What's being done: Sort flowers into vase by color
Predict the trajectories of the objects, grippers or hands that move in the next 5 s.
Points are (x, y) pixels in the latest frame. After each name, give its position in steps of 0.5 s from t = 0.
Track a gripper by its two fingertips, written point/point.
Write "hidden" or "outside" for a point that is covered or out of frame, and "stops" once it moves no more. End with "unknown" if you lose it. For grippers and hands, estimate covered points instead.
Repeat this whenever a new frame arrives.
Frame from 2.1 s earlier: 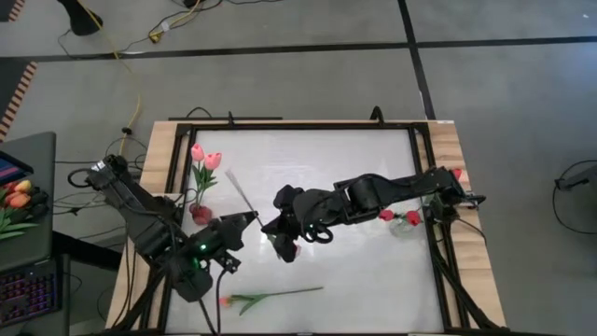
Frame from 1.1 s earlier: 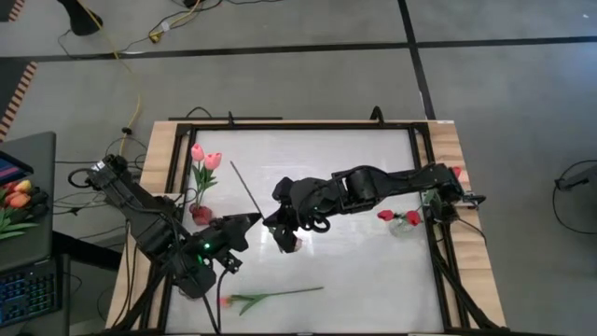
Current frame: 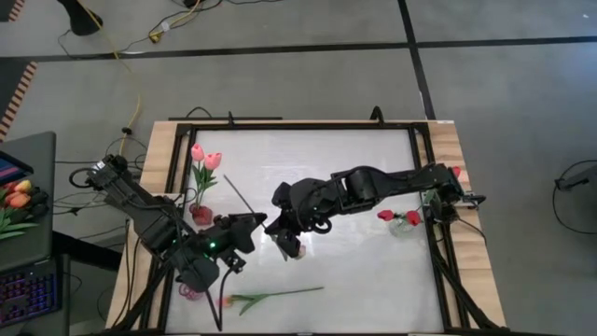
pale pink and yellow tulip: (269, 226) (268, 226) (264, 235) (207, 228) (126, 217) (80, 245) (80, 299) (106, 289) (122, 284) (122, 284) (128, 287)
robot's left gripper: (266, 214)/(264, 213) (265, 213)/(265, 213) (262, 218)/(262, 218) (227, 209)/(227, 209) (159, 208)/(159, 208) (134, 252)/(134, 252) (131, 303)/(131, 303) (155, 279)/(155, 279) (150, 278)/(150, 278) (154, 284)/(154, 284) (159, 286)/(159, 286)
robot's right gripper: (267, 232)/(267, 232) (263, 232)/(265, 227) (272, 232)/(277, 216) (274, 224)/(280, 208) (276, 235)/(281, 217) (280, 242)/(286, 224) (286, 246)/(293, 228) (288, 250)/(296, 233) (285, 248)/(293, 230) (282, 243)/(290, 226) (281, 243)/(290, 226)

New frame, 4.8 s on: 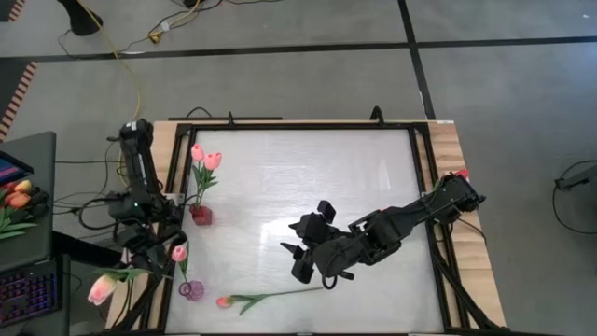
pale pink and yellow tulip: (122, 281) (133, 295) (137, 305) (140, 309) (144, 312) (147, 315) (148, 315) (158, 315) (175, 316) (183, 316) (186, 316)
robot's left gripper: (156, 283)/(156, 283) (163, 293)/(163, 293) (167, 300)/(167, 300) (169, 302)/(169, 302) (172, 305)/(172, 305) (173, 306)/(173, 306) (173, 306)/(173, 306) (174, 306)/(174, 306) (180, 301)/(174, 305) (174, 296)/(168, 301) (157, 280)/(149, 284)

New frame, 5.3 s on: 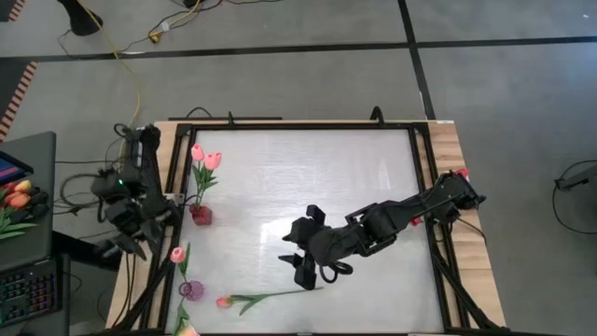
pink tulip: (259, 298) (259, 298) (259, 298) (259, 298) (259, 298) (259, 298) (259, 298) (259, 298) (262, 291) (261, 282) (252, 261)
robot's left gripper: (154, 259)/(147, 264) (158, 246)/(151, 251) (160, 247)/(153, 253) (163, 248)/(156, 254) (164, 247)/(158, 252) (165, 247)/(158, 252) (165, 247)/(159, 253) (165, 247)/(158, 253) (165, 247)/(159, 253) (163, 245)/(156, 250) (165, 226)/(159, 232)
robot's right gripper: (279, 257)/(284, 239) (264, 274)/(266, 257) (268, 271)/(271, 254) (303, 314)/(306, 293) outside (287, 328)/(293, 311) (280, 304)/(285, 288) (283, 300)/(288, 286) (288, 295)/(288, 295) (287, 294)/(287, 294) (286, 276)/(286, 276)

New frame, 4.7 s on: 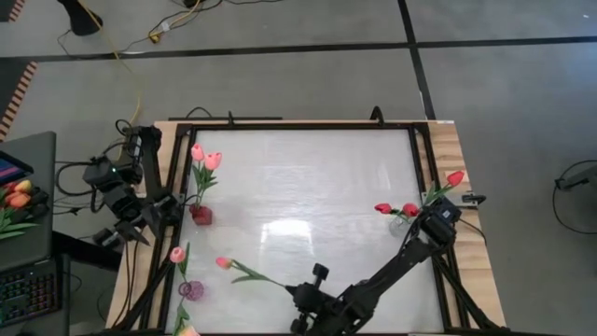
pink tulip: (258, 278) (248, 250) (204, 224) (196, 206) (197, 209) (202, 220) (202, 206) (201, 208) (199, 205) (191, 197) (176, 189)
robot's left gripper: (157, 242)/(150, 247) (175, 217)/(170, 224) (180, 214)/(176, 221) (203, 203)/(200, 220) (229, 202)/(225, 220) (231, 211)/(225, 228) (232, 212)/(225, 229) (233, 205)/(228, 223) (232, 207)/(229, 218) (230, 214)/(230, 215) (200, 209)/(200, 209)
robot's right gripper: (286, 288)/(286, 288) (278, 267)/(278, 267) (239, 237)/(239, 237) (232, 221)/(232, 221) (232, 221)/(232, 221) (233, 226)/(234, 226) (232, 217)/(232, 217) (231, 217)/(231, 217) (231, 217)/(231, 217) (230, 221)/(233, 213) (235, 242)/(245, 221)

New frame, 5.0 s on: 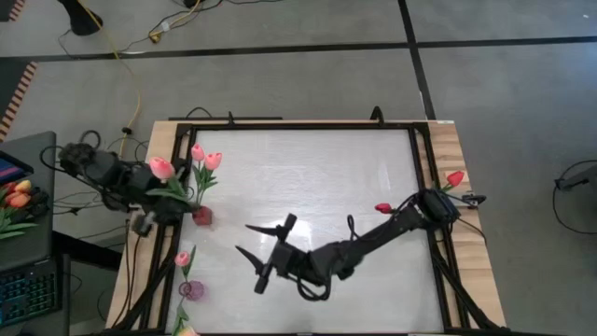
pink tulip: (176, 189) (145, 204) (146, 230) (150, 249) (156, 264) (158, 273) (167, 283) (171, 292) (172, 296) stops
robot's left gripper: (200, 209)/(200, 209) (165, 227)/(165, 227) (158, 251)/(158, 251) (159, 268)/(159, 268) (167, 276)/(167, 276) (169, 284)/(169, 284) (175, 290)/(175, 290) (177, 292)/(176, 294) (181, 289)/(173, 293) (176, 278)/(168, 283) (186, 243)/(182, 249)
robot's right gripper: (235, 242)/(245, 221) (239, 252)/(249, 232) (239, 250)/(250, 230) (240, 249)/(251, 229) (240, 248)/(251, 229) (240, 248)/(251, 229) (240, 248)/(251, 229) (239, 245)/(250, 226) (239, 244)/(250, 225) (239, 244)/(250, 225) (261, 226)/(271, 207)

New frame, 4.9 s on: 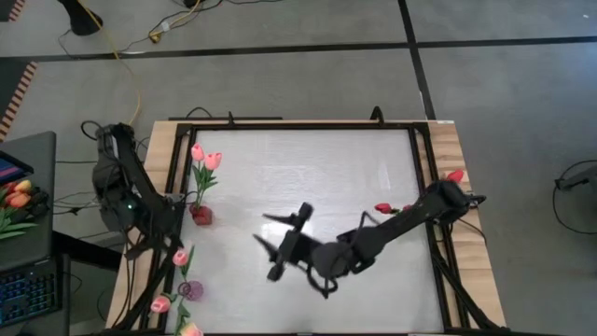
robot's left gripper: (182, 252)/(177, 258) (191, 229)/(187, 236) (195, 220)/(192, 227) (198, 211)/(196, 219) (200, 199)/(199, 206) (200, 194)/(198, 201) (200, 192)/(199, 199) (204, 202)/(203, 209) (204, 216)/(200, 223) (210, 224)/(207, 231) (217, 218)/(214, 225)
robot's right gripper: (251, 233)/(262, 213) (294, 192)/(305, 175) (337, 147)/(350, 132) (325, 127)/(327, 123) (348, 117)/(348, 117) (364, 123)/(364, 123) (368, 138)/(368, 138) (364, 150)/(365, 150) (363, 159)/(363, 159) (361, 165)/(361, 165) (360, 169)/(360, 169)

